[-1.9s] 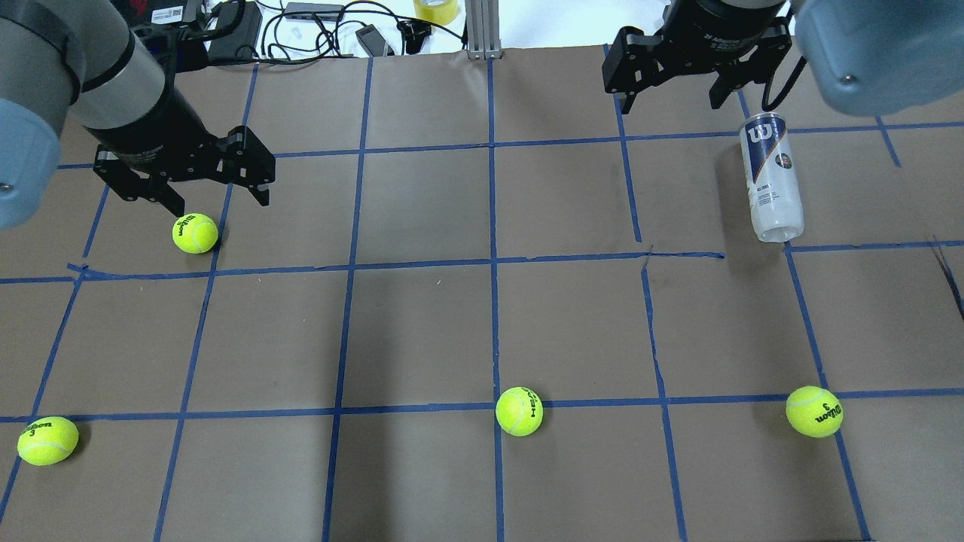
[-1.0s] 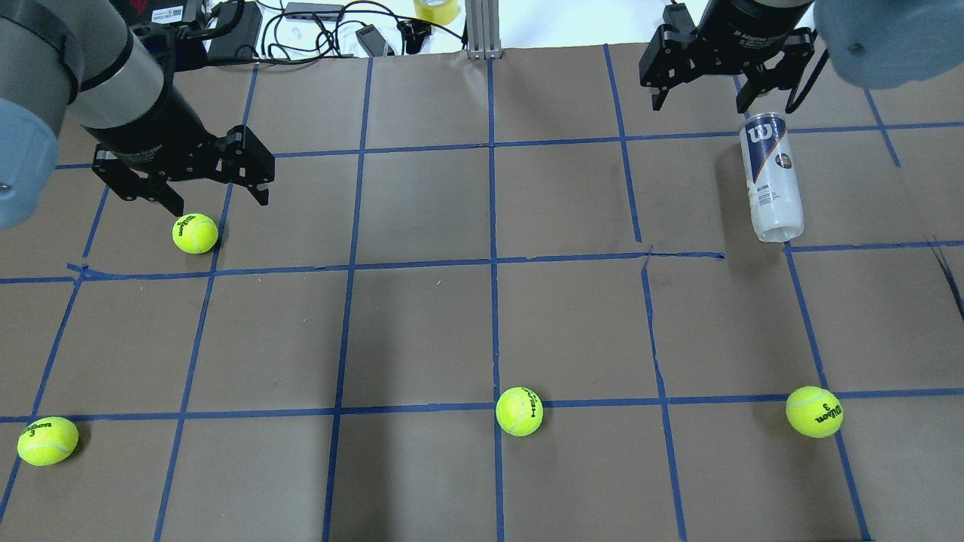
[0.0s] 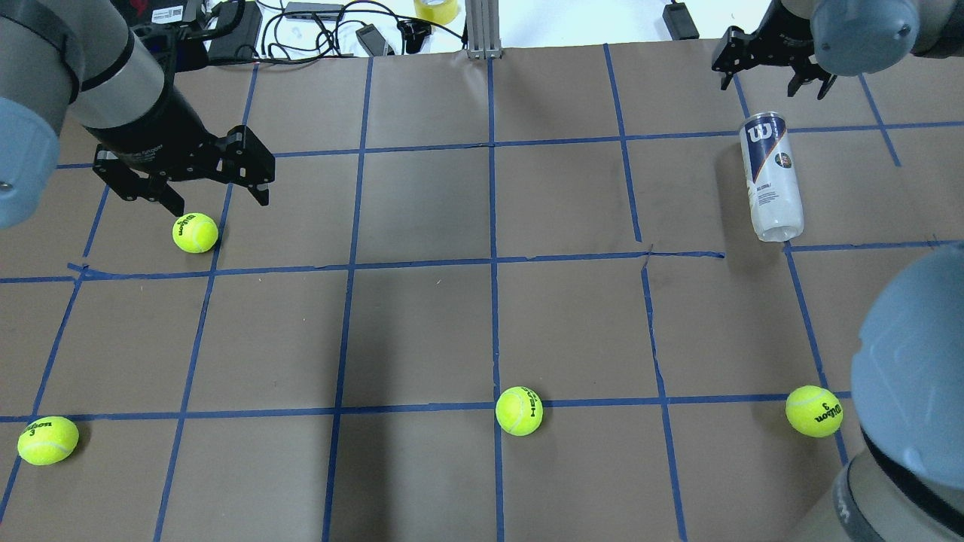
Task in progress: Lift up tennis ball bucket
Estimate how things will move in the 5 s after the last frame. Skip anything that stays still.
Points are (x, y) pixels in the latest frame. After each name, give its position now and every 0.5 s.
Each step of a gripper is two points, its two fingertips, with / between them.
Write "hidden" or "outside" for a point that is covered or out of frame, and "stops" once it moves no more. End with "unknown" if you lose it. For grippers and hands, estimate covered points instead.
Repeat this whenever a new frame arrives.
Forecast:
white and navy tennis ball can: (770, 176) (767, 177) (765, 178) (764, 179) (757, 172) (742, 155) (671, 142) (576, 163) (513, 196) (487, 221) (474, 236)
robot's left gripper: (184, 210)/(262, 200) (183, 210)/(261, 199) (184, 208)/(262, 197) (177, 204)/(255, 192) (167, 198)/(246, 185) (141, 191)/(220, 174) (134, 193)/(214, 175) stops
robot's right gripper: (736, 92)/(794, 99) (735, 111)/(788, 116) (728, 131)/(779, 133) (726, 141)/(774, 137) (727, 142)/(769, 136) (715, 116)/(754, 110) (615, 99)/(649, 83) (491, 151)/(511, 116) (440, 212)/(446, 172) (421, 235)/(420, 195) (415, 252)/(414, 206)

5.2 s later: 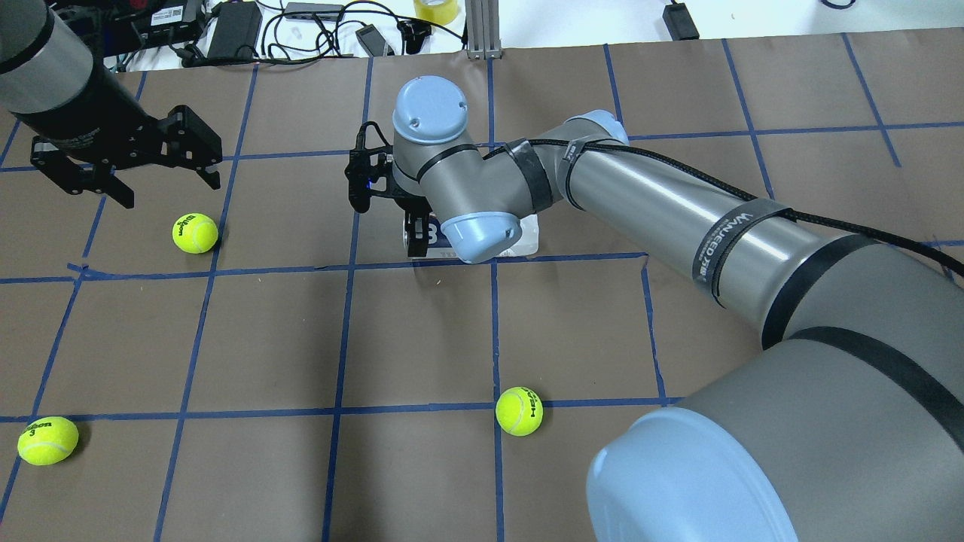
white and navy tennis ball can: (470, 241) (470, 241) (470, 241) (470, 241) (470, 241) (470, 241) (476, 240) (475, 216) (453, 160) (384, 131) (367, 134)
robot's left gripper: (135, 201)/(214, 183) (163, 208)/(236, 190) (238, 191)/(297, 166) (303, 190)/(350, 161) (356, 210)/(394, 181) (391, 233)/(426, 205) (416, 242)/(449, 215) (440, 226)/(451, 213) (431, 131)/(433, 128) (376, 92)/(379, 90) (361, 100)/(365, 100)
robot's right gripper: (416, 246)/(415, 197) (464, 179)/(472, 128) (583, 104)/(615, 60) (673, 95)/(737, 65) (685, 119)/(765, 107) (691, 114)/(776, 106) (692, 105)/(778, 97) (691, 110)/(777, 102) (705, 153)/(757, 149) (725, 160)/(726, 160) (700, 105)/(738, 102)

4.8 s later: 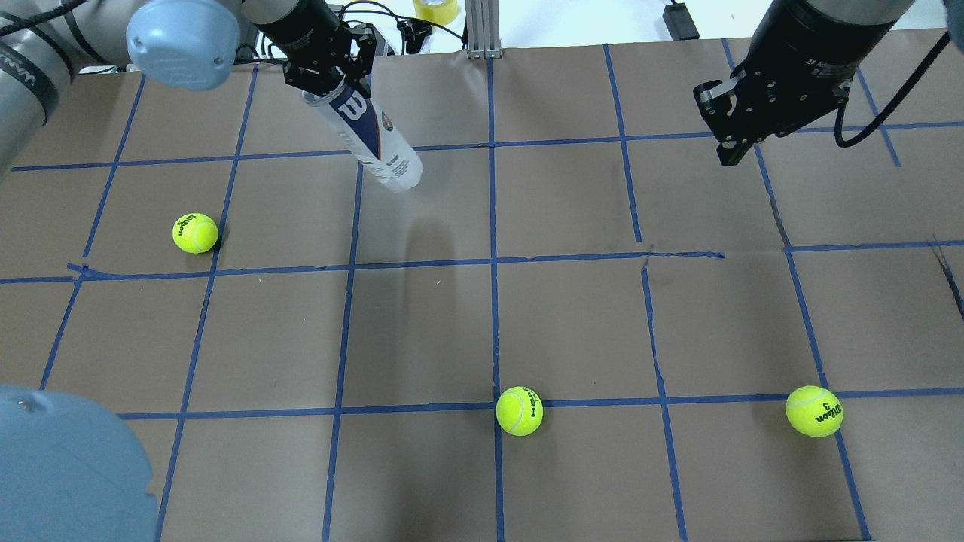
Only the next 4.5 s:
white and navy tennis ball can: (364, 131) (374, 139) (394, 153) (407, 160) (419, 165) stops
robot's left gripper: (352, 99)/(356, 99) (387, 112)/(391, 113) (402, 126)/(406, 126) (414, 136)/(419, 136) (409, 135)/(429, 137) (391, 121)/(446, 127) (354, 90)/(423, 95) (219, 105)/(294, 101) (175, 147)/(253, 137) (188, 170)/(264, 159)
robot's right gripper: (712, 128)/(729, 127) (683, 104)/(758, 98) (688, 109)/(767, 102) (690, 110)/(769, 103) (690, 113)/(770, 106) (690, 113)/(770, 106) (690, 113)/(770, 106) (699, 101)/(783, 93) (697, 100)/(781, 92) (682, 101)/(766, 95)

